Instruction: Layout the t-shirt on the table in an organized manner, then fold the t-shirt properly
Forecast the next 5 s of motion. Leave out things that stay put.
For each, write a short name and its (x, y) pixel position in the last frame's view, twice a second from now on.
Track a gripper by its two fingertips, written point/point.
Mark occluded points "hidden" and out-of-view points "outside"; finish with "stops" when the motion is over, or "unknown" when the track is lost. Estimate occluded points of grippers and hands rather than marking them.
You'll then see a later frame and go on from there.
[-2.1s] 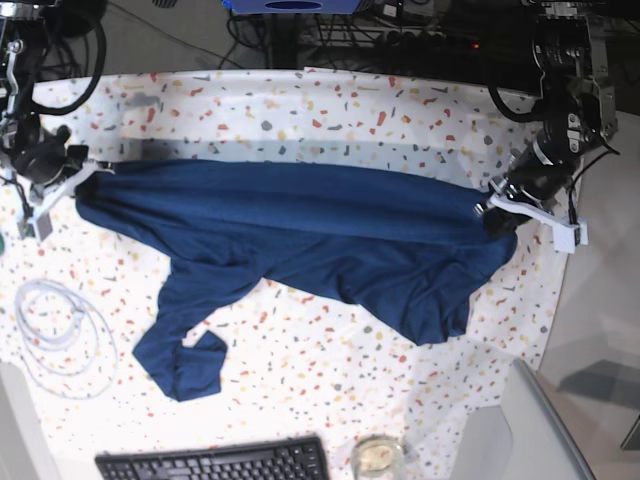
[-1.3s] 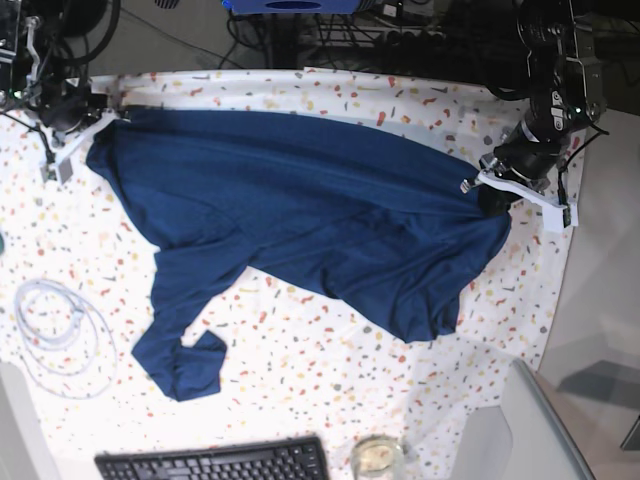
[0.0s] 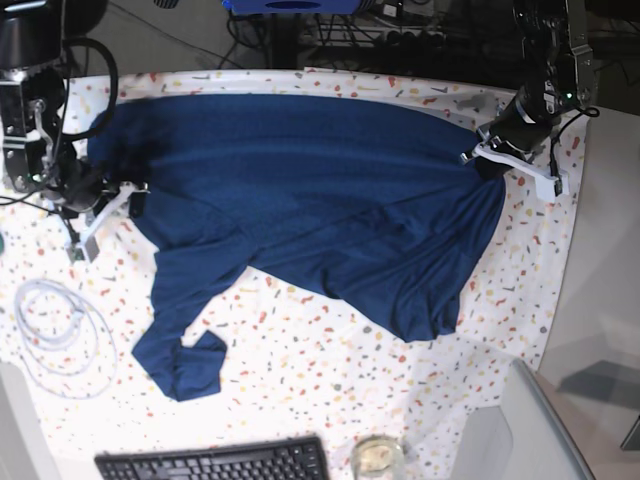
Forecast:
dark blue t-shirt: (293, 208) (297, 211) (292, 252) (295, 275) (301, 292) (304, 300) (300, 296) (297, 292) (293, 284) (287, 270) (281, 256)
robot's left gripper: (482, 173)/(480, 174) (484, 187)/(482, 188) (539, 271)/(537, 272) (523, 378)/(521, 380) (472, 415)/(470, 417) (543, 347)/(501, 381) (537, 195)/(490, 214) (553, 146)/(510, 168) (552, 142)/(509, 164) (498, 142)/(451, 157) (504, 167)/(470, 182)
robot's right gripper: (136, 217)/(111, 217) (130, 224)/(130, 224) (100, 326)/(100, 326) (103, 414)/(102, 413) (105, 437)/(73, 429) (129, 302)/(90, 299) (203, 193)/(165, 194) (238, 204)/(215, 209) (133, 120)/(130, 121) (153, 137)/(150, 137) (160, 146)/(133, 150)

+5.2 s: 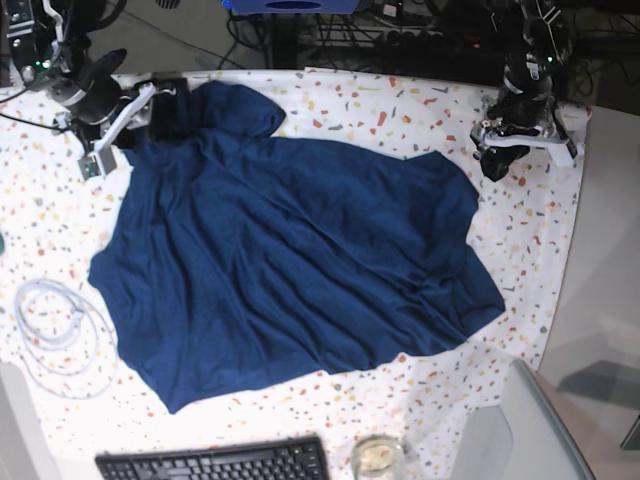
dark blue t-shirt: (279, 250) (279, 250) (279, 250) (279, 250) (279, 250) (279, 250) (279, 248) (284, 251) (301, 249) (315, 244) (318, 243)
robot's left gripper: (509, 163)/(490, 180) (503, 177)/(488, 198) (494, 183)/(479, 204) (480, 194)/(464, 215) (478, 196)/(463, 216) (473, 197)/(469, 204) (487, 197)/(487, 198) (519, 203)/(518, 205) (577, 207)/(576, 208) (597, 196)/(596, 197) (599, 195)/(598, 196)
robot's right gripper: (160, 146)/(133, 150) (161, 146)/(134, 150) (160, 150)/(134, 154) (160, 153)/(133, 157) (160, 153)/(133, 157) (160, 157)/(133, 162) (154, 167)/(126, 171) (135, 196)/(96, 187) (139, 202)/(100, 195) (138, 240)/(100, 230) (174, 251)/(137, 242)

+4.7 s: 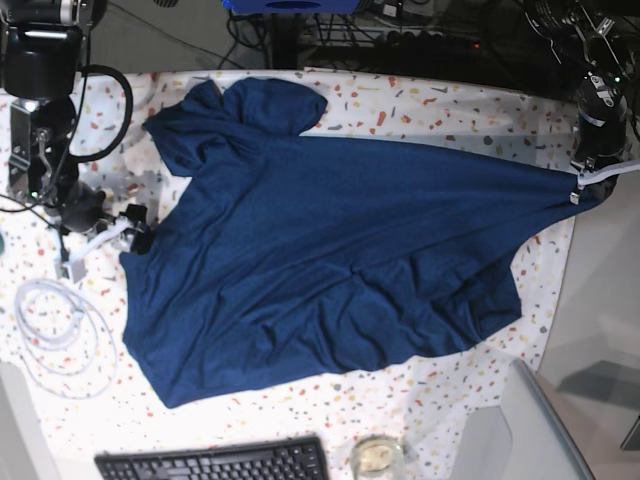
dark blue t-shirt: (318, 243) (318, 243) (309, 245) (287, 260) (277, 271) (282, 273) (287, 275) (295, 270) (303, 265) (310, 269) (314, 272)
robot's left gripper: (599, 195)/(598, 196) (597, 196)/(596, 197) (595, 192)/(594, 193) (562, 273)/(561, 274) (542, 407)/(541, 408) (500, 306)/(498, 306) (501, 239)/(500, 240) (514, 206)/(513, 206) (501, 167)/(500, 167) (498, 157)/(497, 157) (499, 154)/(498, 154)
robot's right gripper: (141, 252)/(104, 241) (185, 251)/(149, 241) (179, 211)/(177, 210) (106, 243)/(104, 243) (68, 310)/(66, 310) (131, 263)/(100, 262) (198, 173)/(158, 185) (219, 150)/(216, 151) (164, 160)/(160, 161) (261, 289)/(258, 292) (241, 312)/(193, 320)

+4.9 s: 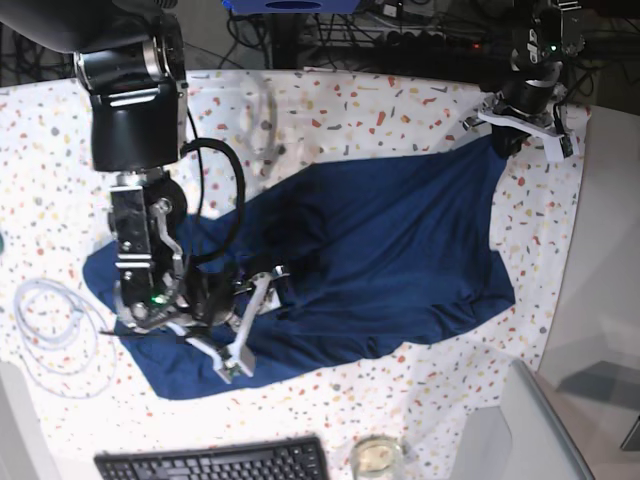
dark blue t-shirt: (314, 272) (314, 274) (298, 254) (282, 235) (291, 255) (310, 312) (285, 400) (194, 414) (237, 334) (277, 262) (282, 253)
robot's left gripper: (499, 153)/(497, 154) (500, 154)/(498, 154) (501, 154)/(500, 155) (512, 148)/(511, 149) (542, 205)/(541, 206) (550, 411)/(548, 412) outside (539, 473)/(537, 474) (526, 224)/(525, 225) (534, 163)/(533, 163) (536, 142)/(535, 142)
robot's right gripper: (275, 305)/(237, 318) (134, 266)/(97, 251) (157, 272)/(130, 262) (101, 190)/(99, 190) (68, 207)/(66, 207) (77, 375)/(75, 375) outside (5, 402)/(3, 403) (90, 198)/(88, 198) (90, 175)/(88, 175) (93, 163)/(76, 163)

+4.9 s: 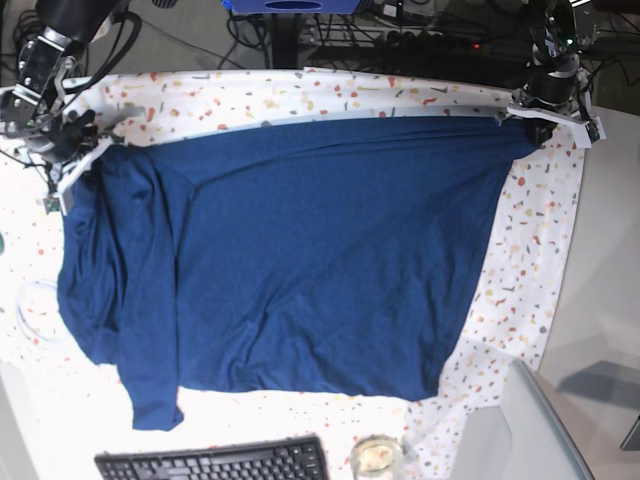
dark blue t-shirt: (283, 255) (277, 243) (275, 242) (274, 242) (272, 242) (271, 241) (270, 244) (268, 248) stops
robot's left gripper: (536, 141)/(534, 142) (536, 141)/(535, 142) (554, 126)/(518, 145) (565, 147)/(562, 150) (546, 186)/(546, 186) (481, 239)/(481, 239) (494, 251)/(494, 251) (503, 267)/(503, 267) (571, 187)/(570, 187) (593, 153)/(592, 153) (592, 147)/(592, 147)
robot's right gripper: (92, 169)/(87, 168) (82, 180)/(41, 178) (69, 191)/(59, 191) (59, 174)/(57, 174) (40, 166)/(39, 166) (43, 197)/(41, 197) (44, 195)/(42, 195) (29, 215)/(28, 215) (61, 193)/(57, 193) (160, 169)/(120, 190) (165, 189)/(134, 205)

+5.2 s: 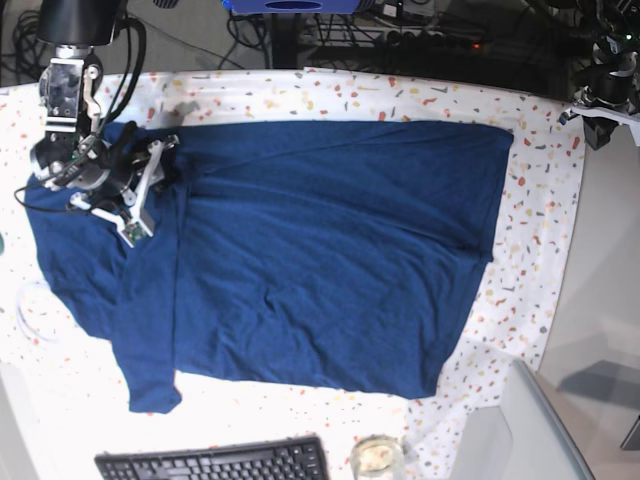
dark blue t-shirt: (267, 249) (266, 247) (263, 243) (262, 239) (262, 235) stops
robot's left gripper: (592, 147)/(592, 147) (592, 147)/(592, 147) (592, 150)/(591, 150) (571, 173)/(571, 173) (499, 212)/(499, 212) (479, 212)/(479, 212) (496, 209)/(496, 209) (503, 208)/(503, 208) (549, 162)/(549, 163) (535, 135)/(513, 153) (495, 150)/(494, 150)
robot's right gripper: (162, 191)/(144, 201) (150, 161)/(149, 162) (130, 126)/(129, 127) (145, 94)/(144, 95) (87, 148)/(55, 163) (70, 154)/(69, 155) (34, 157)/(34, 157) (25, 158)/(24, 158) (38, 171)/(31, 171) (71, 167)/(30, 163) (40, 155)/(4, 140)

